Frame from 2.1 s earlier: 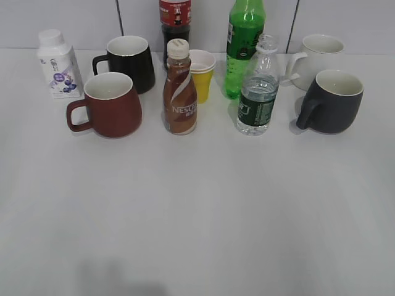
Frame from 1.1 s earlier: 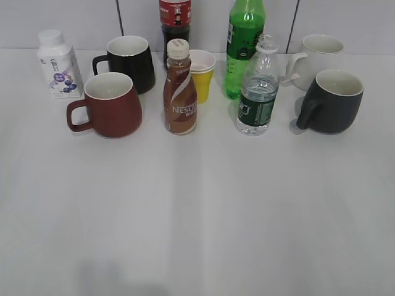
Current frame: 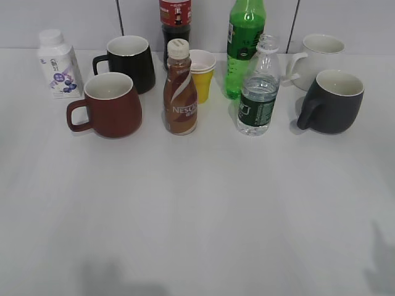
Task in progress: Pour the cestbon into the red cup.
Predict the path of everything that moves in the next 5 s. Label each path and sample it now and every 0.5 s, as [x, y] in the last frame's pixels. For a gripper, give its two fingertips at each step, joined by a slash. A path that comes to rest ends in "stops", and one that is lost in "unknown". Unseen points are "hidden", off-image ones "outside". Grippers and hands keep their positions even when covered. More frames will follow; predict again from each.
red mug: [109, 105] [109, 105] [109, 105] [109, 105] [109, 105] [109, 105] [107, 105] [108, 105] [109, 105] [109, 105] [102, 100]
robot's left gripper: outside outside [6, 103]/[22, 102] [32, 136]/[47, 137] [56, 132]/[76, 136] [51, 121]/[71, 124] [58, 117]/[78, 119] [58, 110]/[77, 113] [71, 106]/[86, 108] [80, 100]/[85, 101] [70, 108]/[75, 109]
robot's right gripper: outside outside outside [365, 77]/outside [330, 75]/[369, 69] [326, 73]/[364, 67] [322, 75]/[360, 68] [322, 75]/[360, 68] [322, 75]/[360, 68] [320, 77]/[357, 69] [272, 108]/[302, 91]

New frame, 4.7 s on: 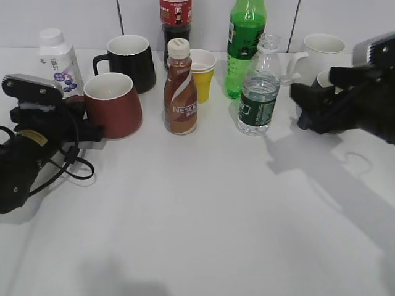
red mug: [109, 105] [97, 96] [92, 89] [95, 90] [100, 94] [125, 106] [186, 131] [203, 131] [210, 137] [215, 143] [219, 146]
clear Cestbon water bottle: [259, 89] [259, 89] [259, 88] [259, 88] [259, 87] [268, 72] [266, 49] [263, 37] [259, 53] [259, 61] [259, 64]
robot's left gripper: [79, 102]/[84, 103] [64, 100]/[70, 101] [56, 78]/[61, 80] [63, 76]/[68, 77] [67, 77]/[72, 78] [88, 78]/[93, 80] [165, 109]/[169, 112] [175, 100]/[179, 103] [185, 105]/[189, 108] [190, 108]/[193, 111] [193, 110]/[197, 114]
robot's right gripper: [295, 91]/[329, 77] [263, 111]/[292, 95] [253, 99]/[281, 86] [242, 96]/[267, 83] [237, 97]/[255, 87] [246, 93]/[264, 78] [243, 71]/[257, 45] [244, 57]/[255, 26] [239, 74]/[243, 39] [241, 74]/[240, 39] [242, 74]/[239, 40]

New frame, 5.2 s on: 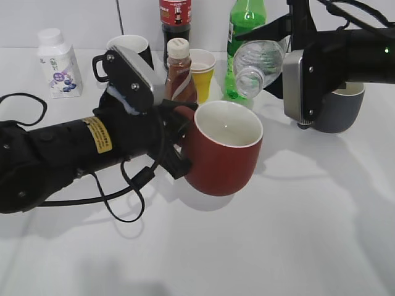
red mug: [220, 147] [220, 148] [221, 148] [221, 149] [221, 150] [221, 150] [221, 149] [222, 148] [221, 139] [213, 127] [197, 121]
clear Cestbon water bottle: [259, 65] [258, 60] [257, 55] [257, 50] [257, 45] [257, 40] [257, 39] [257, 41] [256, 40] [255, 42] [256, 37]
robot's left gripper: [195, 112]/[199, 115] [196, 112]/[199, 116] [196, 112]/[199, 116] [196, 112]/[200, 116] [196, 113]/[200, 117] [196, 113]/[200, 117] [196, 113]/[200, 117] [197, 110]/[201, 114] [194, 104]/[198, 107] [187, 94]/[191, 97] [163, 92]/[167, 94]
robot's right gripper: [243, 72]/[239, 39] [243, 69]/[238, 35] [240, 60]/[236, 26] [241, 49]/[239, 15] [242, 42]/[240, 7] [240, 35]/outside [240, 33]/outside [240, 38]/[240, 2] [235, 52]/[239, 14] [230, 69]/[238, 35] [232, 60]/[244, 29]

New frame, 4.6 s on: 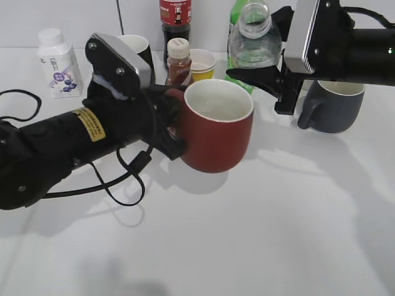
red mug: [212, 125] [195, 121] [179, 119] [158, 126] [119, 126] [97, 116] [105, 108] [108, 105] [106, 106] [108, 105] [110, 104]
clear Cestbon water bottle: [255, 42] [257, 37] [258, 38] [261, 55] [273, 62] [279, 64] [276, 67] [276, 67] [274, 70] [268, 76] [262, 82]
robot's left gripper: [185, 93]/[189, 96] [162, 92]/[166, 94] [147, 98]/[152, 100] [138, 99]/[142, 101] [89, 116]/[94, 117] [42, 90]/[47, 91] [76, 96]/[81, 98] [73, 98]/[79, 99] [62, 98]/[84, 102] [61, 98]/[86, 103] [56, 94]/[82, 99]
robot's right gripper: [231, 69]/[240, 36] [232, 57]/[244, 26] [231, 55]/[244, 31] [233, 73]/[247, 55] [250, 83]/[268, 70] [249, 82]/[269, 75] [250, 77]/[270, 69] [250, 78]/[270, 70] [249, 79]/[269, 71] [242, 87]/[261, 80] [236, 96]/[254, 86]

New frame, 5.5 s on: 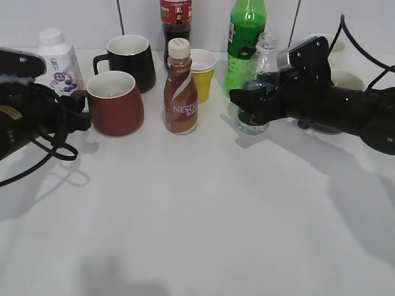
robot's left gripper: [55, 98]/[81, 102] [52, 91]/[78, 95] [42, 85]/[69, 87] [35, 111]/[62, 112] [11, 142]/[36, 149] outside outside outside outside outside outside
robot's right gripper: [233, 95]/[256, 82] [241, 95]/[265, 84] [247, 101]/[272, 94] [254, 105]/[281, 98] [256, 77]/[283, 77] [303, 49]/[337, 40] [241, 96]/[259, 88] [282, 54]/[311, 40] outside outside outside

